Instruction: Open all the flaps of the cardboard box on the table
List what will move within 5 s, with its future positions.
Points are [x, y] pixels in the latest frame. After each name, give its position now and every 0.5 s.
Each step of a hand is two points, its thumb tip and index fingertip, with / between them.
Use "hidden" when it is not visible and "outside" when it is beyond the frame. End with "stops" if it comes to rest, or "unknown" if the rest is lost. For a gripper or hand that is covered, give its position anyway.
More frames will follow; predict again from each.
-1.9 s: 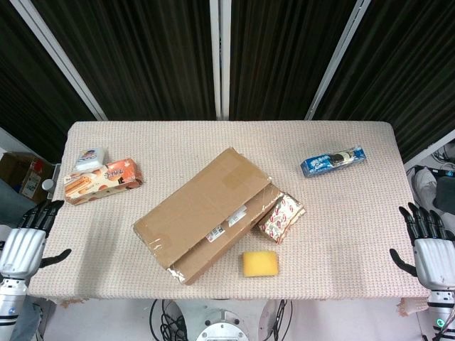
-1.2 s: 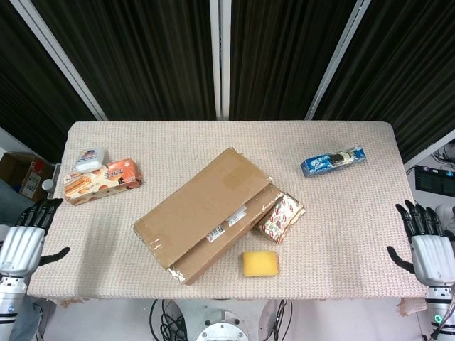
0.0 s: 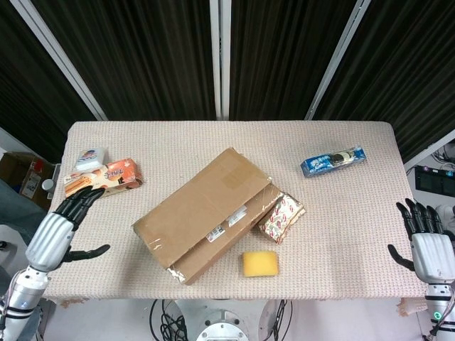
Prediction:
brown cardboard box: [208, 215] [208, 215] [208, 215] [208, 215] [208, 215] [207, 215] [206, 214] [208, 213] [202, 200] [207, 215] [207, 215]
left robot hand: [109, 246]/[105, 189] [166, 234]/[178, 175] [201, 253]/[222, 195] [209, 252]/[234, 200] [206, 247]/[235, 200] [203, 240]/[231, 199] [200, 228]/[226, 193] [183, 196]/[205, 158] [156, 165]/[170, 124] [126, 163]/[115, 108] [76, 204]/[52, 155]
right robot hand: [389, 245]/[397, 203] [390, 245]/[398, 203] [391, 245]/[400, 203] [396, 244]/[407, 202] [397, 244]/[409, 202] [397, 244]/[408, 202] [396, 244]/[407, 202] [395, 243]/[405, 202] [393, 242]/[402, 201] [382, 235]/[387, 193] [316, 196]/[300, 164]

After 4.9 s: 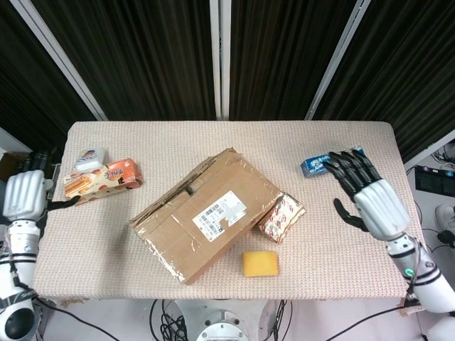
brown cardboard box: [207, 215] [207, 215] [207, 215] [207, 215] [207, 215] [208, 215] [210, 215] [211, 218] [215, 227] stops
left robot hand: [80, 197]/[55, 148] [59, 232]/[37, 182] [58, 238]/[36, 188] [59, 240]/[38, 190] [60, 241]/[40, 191] [64, 241]/[45, 191] [70, 239]/[52, 190] [74, 240]/[58, 190] [74, 244]/[59, 193] [85, 242]/[73, 191] [81, 242]/[67, 191]
right robot hand: [336, 199]/[323, 163] [237, 187]/[207, 167] [203, 198]/[182, 185] [192, 203]/[178, 197] [196, 203]/[182, 200] [204, 202]/[190, 202] [217, 203]/[203, 208] [238, 220]/[221, 220] [266, 235]/[237, 222] [311, 203]/[281, 181] [255, 221]/[228, 208]

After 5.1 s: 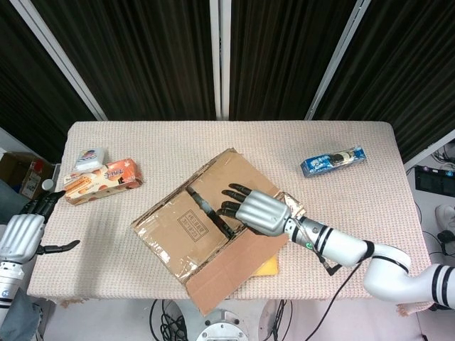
brown cardboard box: [215, 227] [215, 227] [217, 225] [220, 222] [223, 216] [228, 212] [223, 219] stops
left robot hand: [80, 242]/[65, 191] [72, 242]/[55, 193] [74, 243]/[58, 193] [76, 242]/[61, 192] [79, 242]/[64, 191] [78, 237]/[63, 187] [129, 213]/[133, 165] [185, 220]/[204, 182] [204, 230]/[222, 205] [210, 218]/[221, 210] [212, 215]/[222, 212]
right robot hand: [244, 224]/[218, 213] [219, 229]/[203, 223] [222, 224]/[210, 217] [235, 208]/[221, 195] [275, 173]/[255, 154] [317, 158]/[296, 133] [366, 152]/[356, 119] [417, 184]/[414, 144] [444, 201]/[448, 162] [444, 197]/[446, 156] [445, 195]/[448, 154]

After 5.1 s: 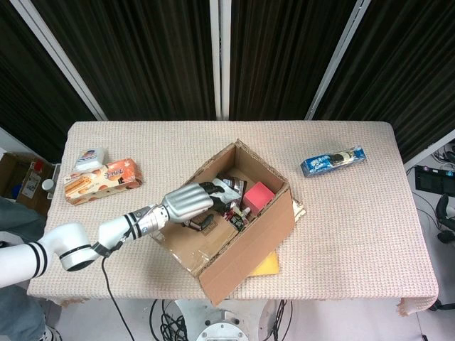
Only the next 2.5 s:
brown cardboard box: [222, 221] [219, 222] [219, 222] [219, 223] [215, 225] [205, 230]
left robot hand: [213, 215]/[223, 212] [204, 210]/[216, 206] [181, 202]/[200, 193] [152, 206]/[174, 191] [119, 211]/[141, 192] [81, 216]/[104, 194]
right robot hand: [445, 195]/[449, 153] [444, 192]/[447, 150] [436, 192]/[437, 151] [427, 193]/[428, 151] [424, 194]/[424, 151] [422, 196]/[420, 155]

